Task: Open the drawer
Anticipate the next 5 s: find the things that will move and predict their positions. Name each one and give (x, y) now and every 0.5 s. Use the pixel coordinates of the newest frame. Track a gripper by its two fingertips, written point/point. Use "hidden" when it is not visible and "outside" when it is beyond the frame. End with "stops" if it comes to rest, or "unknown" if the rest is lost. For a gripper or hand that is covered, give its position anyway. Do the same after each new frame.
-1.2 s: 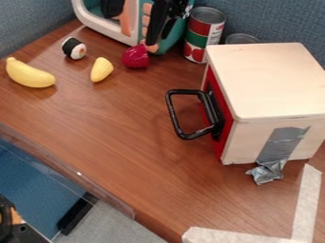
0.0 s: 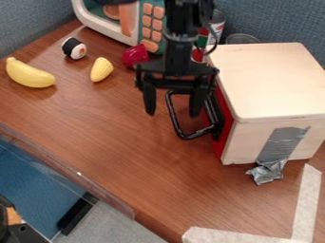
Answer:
wooden drawer with red front: (251, 111) (251, 111) (251, 111) (250, 110) (246, 110) (223, 110) (198, 110) (192, 109) (184, 109) (175, 107) (173, 107)
blue cloth: hidden hidden hidden hidden hidden (229, 100) (204, 99) (198, 99) (189, 98) (180, 97) (179, 97)
black robot gripper: (151, 115)/(193, 117) (157, 127)/(191, 126) (162, 134)/(186, 132) (165, 132)/(177, 131) (160, 134)/(170, 133) (135, 135)/(146, 134) (109, 131)/(120, 131) (103, 131)/(115, 131) (94, 130)/(106, 129) (76, 120)/(109, 117) (74, 96)/(116, 96)

